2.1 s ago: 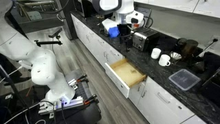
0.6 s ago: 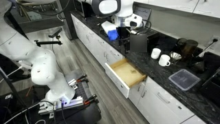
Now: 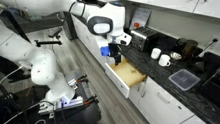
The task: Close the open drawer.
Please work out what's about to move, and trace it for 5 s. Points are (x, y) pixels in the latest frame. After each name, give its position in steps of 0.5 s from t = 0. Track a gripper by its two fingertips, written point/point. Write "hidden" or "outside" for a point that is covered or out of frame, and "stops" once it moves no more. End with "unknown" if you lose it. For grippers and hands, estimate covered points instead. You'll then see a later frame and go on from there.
gripper: (117, 65)/(112, 57) (115, 67)/(110, 59) (115, 67)/(110, 59) (115, 67)/(110, 59) (115, 67)/(110, 59) (115, 67)/(110, 59) (115, 67)/(110, 59) (116, 67)/(111, 60) (114, 73)/(109, 65) (111, 76)/(107, 69) (111, 76)/(106, 69)

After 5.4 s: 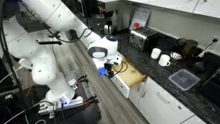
white-fronted wooden drawer: (125, 76) (125, 76) (125, 76) (125, 76) (125, 76) (127, 76) (128, 75) (130, 74) (131, 74) (132, 74) (133, 73)
gripper: (110, 78)/(105, 71) (109, 79)/(104, 72) (109, 81)/(104, 75) (112, 82)/(107, 76) (116, 81)/(111, 76) (119, 80)/(114, 75) (122, 78)/(117, 74) (124, 77)/(119, 73) (127, 76)/(121, 72) (130, 76)/(124, 72) (132, 75)/(126, 71)

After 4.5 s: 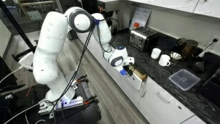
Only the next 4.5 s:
gripper: (131, 75)/(125, 71) (132, 75)/(126, 71) (132, 75)/(126, 71) (132, 74)/(126, 71) (133, 73)/(127, 70) (134, 73)/(128, 69) (135, 73)/(128, 69) (135, 72)/(128, 69) (133, 74)/(127, 70) (123, 75)/(117, 70)

